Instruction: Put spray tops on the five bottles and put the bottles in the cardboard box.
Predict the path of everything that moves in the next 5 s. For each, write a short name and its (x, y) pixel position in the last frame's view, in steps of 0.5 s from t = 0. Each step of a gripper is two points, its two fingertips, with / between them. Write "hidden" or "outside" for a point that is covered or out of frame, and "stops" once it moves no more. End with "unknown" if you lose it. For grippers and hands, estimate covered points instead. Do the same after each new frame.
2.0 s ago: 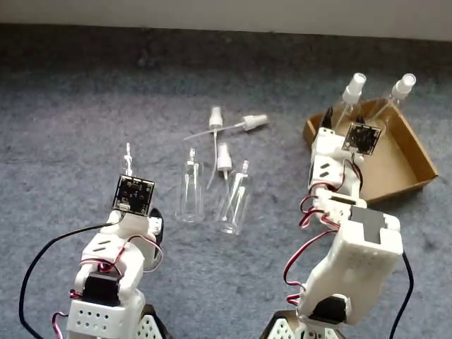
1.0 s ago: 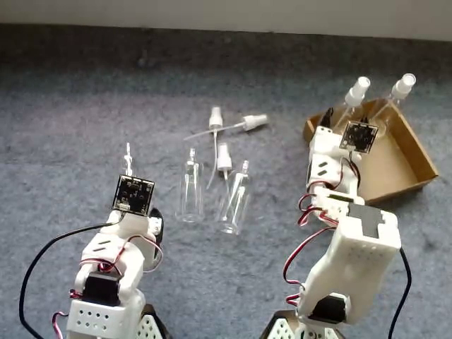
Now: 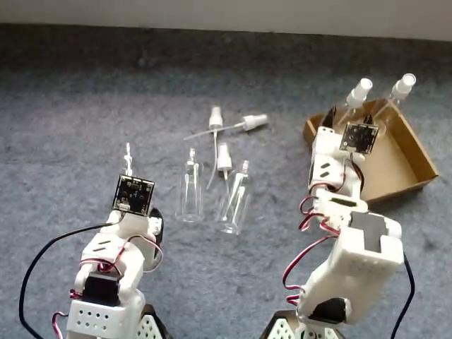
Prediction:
clear plastic bottle: (235, 200) (235, 200) (235, 200) (235, 200) (235, 200) (235, 200) (235, 200) (236, 200) (237, 200) (246, 206) hidden
right gripper: (335, 106)/(370, 114) (345, 101)/(384, 110) (358, 100)/(403, 107) (365, 111)/(413, 120) (361, 114)/(415, 121) (357, 93)/(405, 96) (271, 144)/(316, 143) (247, 164)/(286, 162) (223, 183)/(257, 181) (231, 197)/(261, 193) (243, 193)/(273, 187)

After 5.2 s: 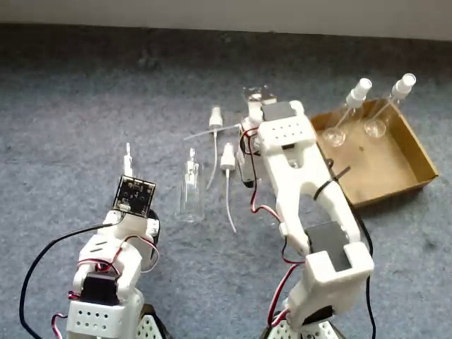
clear plastic bottle: hidden (282, 174) (286, 181) hidden hidden (273, 221) (273, 222) (273, 220) (280, 196) (289, 182) (307, 185)
right gripper: (249, 186)/(280, 180) (263, 164)/(295, 159) (267, 181)/(302, 175) (265, 201)/(297, 195) (262, 212)/(293, 206) (258, 218)/(287, 211) (258, 218)/(287, 211) (258, 215)/(287, 210) (260, 192)/(293, 184) (265, 174)/(301, 167) (285, 177)/(322, 174)

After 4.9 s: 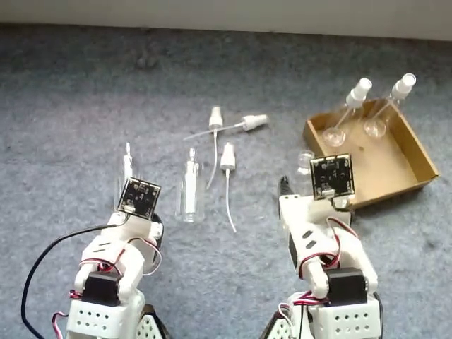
clear plastic bottle: (307, 184) (306, 190) (303, 190) (300, 187) (301, 178) (302, 174) stops
left gripper: (145, 211)/(154, 214) (142, 214)/(151, 216) (142, 206)/(151, 208) (151, 191)/(162, 195) (191, 158)/(209, 165) (213, 153)/(240, 160) (217, 160)/(248, 164) (218, 159)/(249, 163) (220, 158)/(252, 161) (223, 166)/(250, 169) (224, 161)/(242, 163)
right gripper: (285, 177)/(322, 173) (284, 180)/(321, 177) (282, 177)/(319, 174) (280, 172)/(316, 170) (281, 160)/(317, 159) (281, 156)/(318, 155) stops

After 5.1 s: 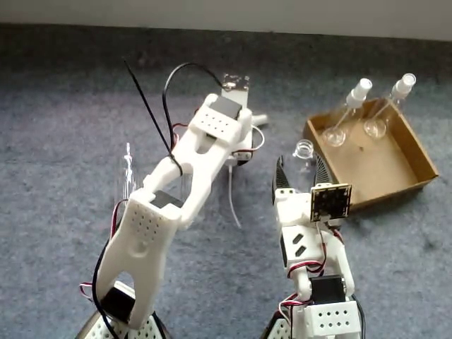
clear plastic bottle: (302, 174) (292, 174) (270, 173) (269, 168) (266, 170) (254, 176) stops
white spray top with tube: (232, 175) (233, 149) (211, 130) (200, 122) (198, 110) (200, 91) (242, 78) (249, 80) (240, 105) (246, 125) (252, 145)
left gripper: (224, 160)/(240, 162) (226, 121)/(244, 123) (205, 100)/(226, 105) (189, 95)/(216, 102) (183, 80)/(218, 89) (179, 65)/(218, 74) (227, 50)/(260, 60) (233, 50)/(267, 60) (230, 74)/(261, 84) (236, 100)/(265, 111) (242, 126)/(270, 138)
right gripper: (281, 156)/(318, 155) (271, 158)/(307, 154) (249, 157)/(283, 148) (249, 148)/(284, 139) (245, 151)/(281, 141) (232, 161)/(266, 149) (228, 163)/(262, 150) stops

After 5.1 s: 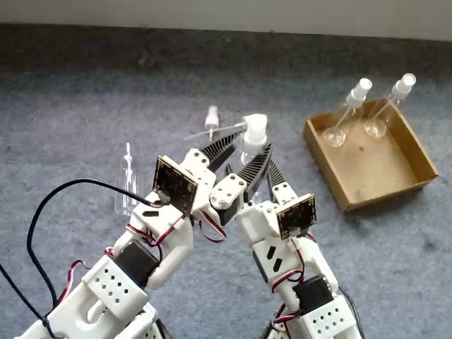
clear plastic bottle: (251, 178) (251, 179) (250, 180) (249, 182) (250, 180) (252, 179) (256, 177) (261, 176) stops
white spray top with tube: (254, 149) (252, 152) (250, 156) (249, 160) (251, 159) (254, 158) (257, 157) (261, 155) stops
left gripper: (243, 131)/(270, 143) (241, 135)/(268, 147) (240, 139)/(266, 151) (238, 143)/(263, 155) (229, 146)/(257, 160) (220, 149)/(251, 166) (195, 149)/(222, 163) (146, 144)/(159, 148) (134, 156)/(144, 158) (131, 173)/(141, 174) (132, 195)/(142, 196)
right gripper: (228, 163)/(262, 150) (227, 164)/(261, 151) (227, 164)/(261, 151) (226, 165)/(260, 152) (228, 164)/(262, 152) (231, 164)/(265, 153) (234, 163)/(268, 153) (239, 163)/(273, 153) (239, 164)/(274, 154) stops

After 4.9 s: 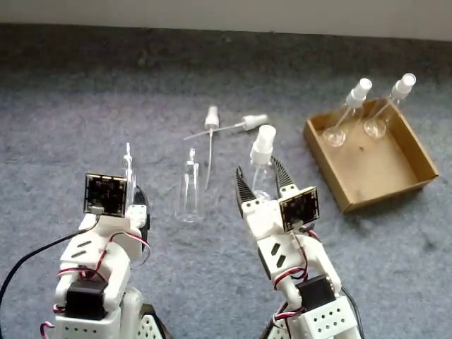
clear plastic bottle: (262, 179) (299, 175) (361, 169) (407, 157) (418, 143) (416, 143) (414, 143) (412, 142) (410, 140) (407, 138) (404, 135)
white spray top with tube: (261, 157) (303, 152) (373, 142) (425, 132) (432, 118) (430, 119) (429, 121) (427, 123) (424, 120) (420, 117) (418, 114)
left gripper: (129, 186)/(138, 186) (136, 206)/(145, 208) (137, 211)/(146, 212) (137, 212)/(146, 213) stops
right gripper: (239, 167)/(273, 156) (278, 157)/(315, 154) (344, 142)/(385, 150) (395, 127)/(440, 141) (408, 115)/(447, 130) (410, 116)/(445, 130) (408, 116)/(441, 131) (407, 116)/(438, 132) (404, 115)/(435, 130) (400, 114)/(432, 128) (398, 108)/(429, 120)

